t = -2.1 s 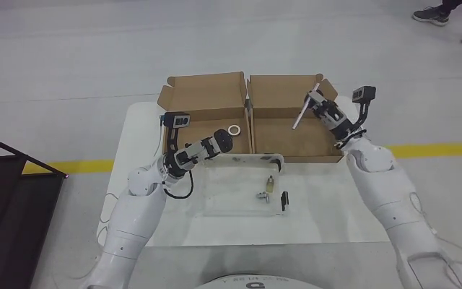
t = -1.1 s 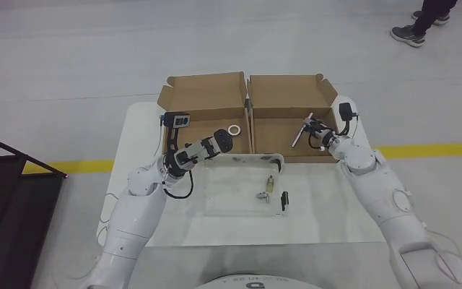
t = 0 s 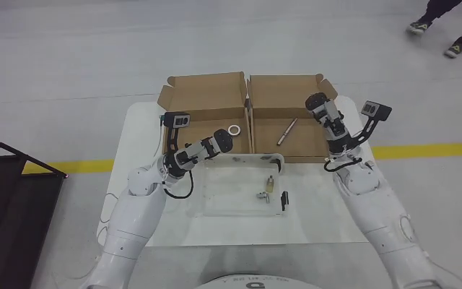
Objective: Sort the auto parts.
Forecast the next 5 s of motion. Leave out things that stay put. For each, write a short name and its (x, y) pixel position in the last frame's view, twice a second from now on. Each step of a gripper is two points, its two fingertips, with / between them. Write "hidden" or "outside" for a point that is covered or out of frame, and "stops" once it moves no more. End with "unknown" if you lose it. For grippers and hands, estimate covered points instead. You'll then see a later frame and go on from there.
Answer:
small silver metal fitting: (263, 197) (263, 197) (263, 197) (263, 197) (263, 197) (263, 197) (263, 197) (263, 197) (263, 196) (263, 196) (262, 185)
robot's left gripper: (231, 136)/(199, 144) (231, 136)/(199, 144) (234, 141)/(240, 165) (257, 154)/(264, 190) (270, 151)/(288, 190) (260, 150)/(276, 191) (255, 156)/(267, 194) (256, 170)/(264, 201) (257, 179)/(261, 197) (257, 187)/(258, 194) (256, 182)/(256, 182)
robot's right gripper: (332, 103)/(314, 95) (332, 103)/(314, 94) (328, 129)/(323, 106) (336, 130)/(331, 106) stops

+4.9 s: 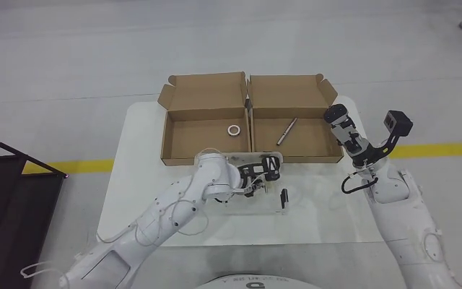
small silver metal fitting: (263, 186) (258, 174) (247, 159) (223, 135) (213, 129) (212, 132) (197, 123) (198, 122) (219, 127) (244, 134) (251, 138)
robot's left gripper: (258, 184)/(258, 184) (257, 175)/(257, 175) (249, 162)/(249, 162) (214, 134)/(214, 134) (208, 129)/(207, 129) (209, 140)/(208, 141) (195, 127)/(194, 128) (195, 123)/(195, 124) (229, 138)/(229, 138) (243, 138)/(243, 138) (247, 140)/(247, 140)
robot's right gripper: (336, 130)/(331, 106) (336, 130)/(331, 106) (336, 130)/(331, 106) (336, 130)/(331, 106) (336, 130)/(331, 106) (336, 130)/(331, 106) (336, 130)/(331, 106) (336, 130)/(331, 106) (310, 148)/(309, 117) (287, 158)/(289, 126) (263, 152)/(264, 133)

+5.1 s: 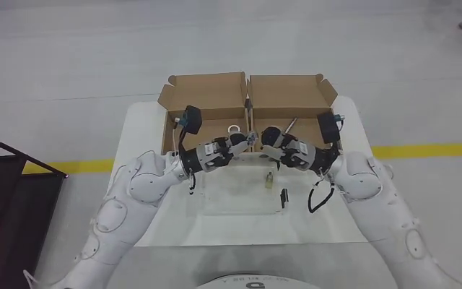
small silver metal fitting: (252, 138) (255, 143) (256, 141) (257, 141) (258, 143) (260, 144) (262, 142) (266, 140) (323, 111) (339, 104) (320, 123)
robot's left gripper: (248, 140)/(248, 141) (252, 144)/(252, 144) (253, 143)/(253, 143) (254, 143)/(254, 143) (255, 145)/(255, 145) (258, 149)/(259, 149) (259, 148)/(259, 149) (257, 143)/(259, 147) (230, 125)/(239, 158) stops
robot's right gripper: (262, 152)/(263, 133) (260, 150)/(259, 132) (258, 142)/(258, 140) (259, 141)/(259, 140) (260, 148)/(259, 133) (259, 153)/(257, 135) (258, 145)/(258, 140) (263, 141)/(263, 136) (325, 107)/(324, 104) (340, 97)/(340, 96) (315, 124)/(318, 123)

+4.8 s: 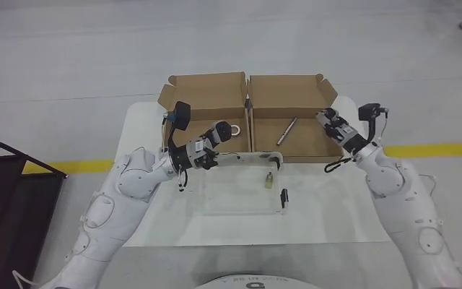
small silver metal fitting: (321, 117) (318, 131) (311, 139) (308, 140) stops
robot's left gripper: (228, 125)/(238, 158) (228, 125)/(238, 158) (228, 125)/(238, 158) (228, 125)/(238, 158) (234, 131)/(247, 171) (242, 138)/(256, 176) (264, 152)/(270, 191) (267, 154)/(266, 190) (267, 158)/(264, 197) (268, 162)/(265, 196) (267, 171)/(266, 190)
robot's right gripper: (317, 113)/(320, 112) (314, 127)/(317, 126) (308, 129)/(324, 124) (329, 124)/(335, 110) (358, 121)/(352, 104) stops

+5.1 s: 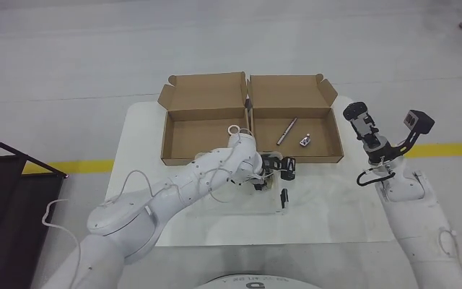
yellowish cylindrical part: (269, 181) (267, 177) (262, 173) (257, 177) (253, 159) (230, 135) (227, 127) (214, 124) (190, 120) (205, 129) (217, 133)
robot's left gripper: (267, 173)/(266, 190) (265, 170)/(264, 182) (258, 169)/(258, 181) (256, 172)/(257, 185) (261, 160)/(260, 174) (239, 136)/(228, 146) (236, 128)/(224, 137) (221, 121)/(218, 135) (183, 114)/(192, 128) (209, 126)/(219, 139) (214, 130)/(223, 139)

